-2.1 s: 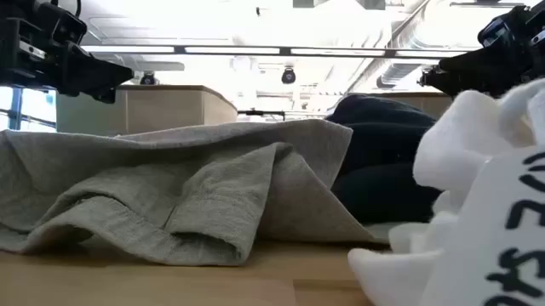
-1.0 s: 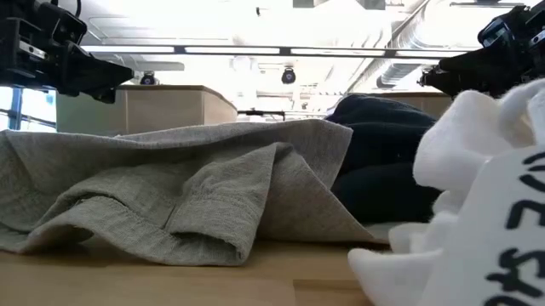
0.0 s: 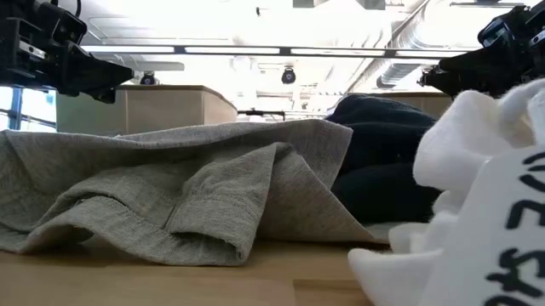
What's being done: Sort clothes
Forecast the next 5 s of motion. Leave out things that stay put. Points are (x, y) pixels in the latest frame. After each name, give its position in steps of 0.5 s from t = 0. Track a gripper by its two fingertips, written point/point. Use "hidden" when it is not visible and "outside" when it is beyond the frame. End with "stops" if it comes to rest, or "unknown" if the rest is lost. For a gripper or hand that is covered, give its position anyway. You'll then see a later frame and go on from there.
black sock: hidden hidden hidden hidden hidden hidden (456, 128) (398, 55) (375, 37) hidden hidden
robot's right gripper: (438, 68)/(426, 81) (432, 36)/(422, 57) outside/(429, 1) (420, 20)/(418, 40) (532, 138)/(535, 138) outside (520, 186)/(521, 186) (388, 8)/(388, 8) outside (393, 105)/(393, 105) (405, 167)/(405, 167)

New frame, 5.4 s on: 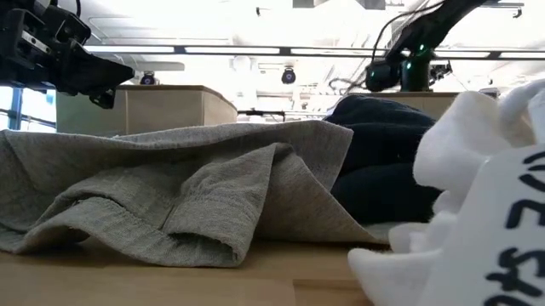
plain white garment: hidden hidden hidden hidden hidden hidden hidden hidden hidden (75, 75) (104, 25)
grey shirt: (175, 192) (175, 192) (175, 192) (175, 192) (175, 192) (175, 192) (175, 193) (175, 194) (175, 199) (175, 206) (175, 204)
robot's left gripper: (133, 74)/(133, 74) (134, 65)/(134, 65) (133, 34)/(133, 34) outside (122, 25)/(122, 25) outside outside outside outside outside outside
robot's right gripper: (408, 154)/(416, 152) (374, 61)/(385, 67) outside (303, 11)/(301, 25) (300, 15)/(299, 29) outside/(287, 10) stops

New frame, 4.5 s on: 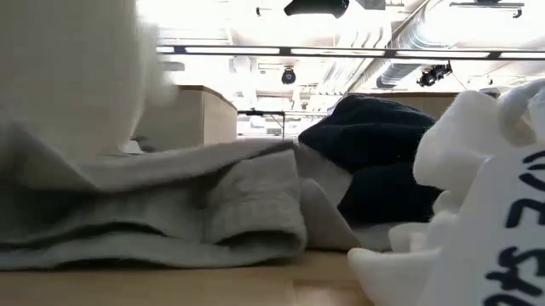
plain white garment: (75, 75) (104, 25) (177, 12) (175, 48) hidden hidden hidden hidden hidden hidden hidden
robot's left gripper: outside outside outside outside (175, 99)/(176, 99) (164, 142)/(171, 145) (168, 117)/(179, 118) (159, 170)/(169, 170) (168, 117)/(178, 114) (178, 44)/(181, 29) (201, 6)/outside
robot's right gripper: outside/(286, 11) outside/(285, 10) outside/(285, 10) outside/(286, 10) outside/(286, 10) outside/(286, 11) (283, 11)/(285, 24) (282, 18)/(286, 30) outside/(304, 10) outside/(355, 23) (378, 155)/(378, 155)

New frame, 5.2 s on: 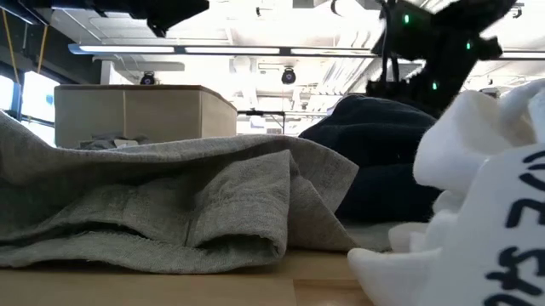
light patterned sock: hidden hidden hidden hidden (263, 91) (212, 88) (162, 86) hidden hidden hidden hidden
robot's left gripper: (211, 4)/outside (233, 35)/(233, 22) (248, 27)/(250, 16) (279, 86)/(285, 82) (298, 87)/(299, 86) (250, 5)/(250, 5) (175, 72)/(175, 72) (161, 107)/(167, 109) (162, 70)/(171, 70) (193, 29)/(192, 21) (191, 46)/(187, 36)
robot's right gripper: (381, 178)/(384, 177) (382, 197)/(382, 197) (314, 120)/(314, 120) (300, 86)/(300, 86) (301, 90)/(301, 91) (313, 78)/(317, 79) (312, 75)/(317, 76) (311, 71)/(316, 75) (311, 46)/(314, 54) (326, 1)/(327, 19) (375, 48)/(373, 84)

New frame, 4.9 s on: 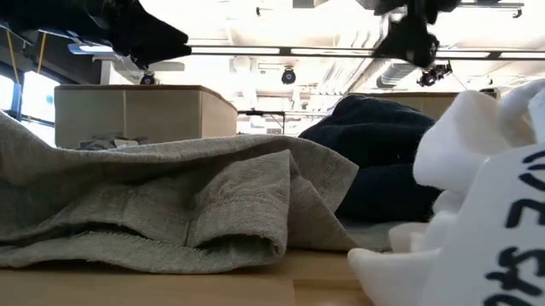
navy garment: (383, 162) (393, 190) (392, 180) (369, 86) (359, 55) (376, 106) hidden hidden hidden hidden hidden
black sock with tag: hidden hidden hidden (203, 177) (203, 177) (203, 177) (203, 177) (203, 177) (203, 177) (232, 143) (268, 101)
grey shirt: (175, 204) (175, 204) (173, 208) (169, 215) stops
robot's left gripper: (191, 49)/(187, 39) (191, 45)/(187, 34) (191, 44)/(187, 33) stops
robot's right gripper: (375, 26)/(374, 61) (377, 206)/(369, 211) (349, 208)/(349, 207) (339, 66)/(340, 69) (355, 15)/(357, 14) (382, 127)/(387, 126) (392, 126)/(404, 123) (321, 59)/(331, 63) (229, 65)/(235, 74) (208, 200)/(220, 199) (241, 198)/(242, 197)

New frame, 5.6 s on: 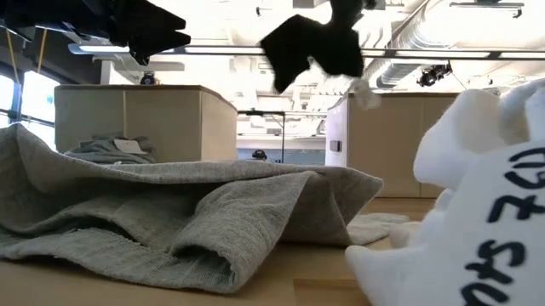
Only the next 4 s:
white garment with label: (473, 212) (473, 212) (473, 212) (473, 212) (473, 212) (473, 212) (473, 212) (473, 212) (481, 191)
robot's left gripper: (190, 38)/(186, 25) (191, 36)/(186, 23) (190, 37)/(186, 24) (190, 37)/(186, 24) (190, 37)/(186, 24) (191, 36)/(186, 23) (190, 37)/(186, 24) (196, 43)/(190, 31) (222, 12)/(213, 7)
robot's right gripper: (327, 44)/(327, 44) (378, 89)/(379, 88) (407, 160)/(413, 158) (378, 89)/(389, 87) (379, 15)/(382, 22) outside/(525, 8) outside outside (342, 48)/(342, 48)

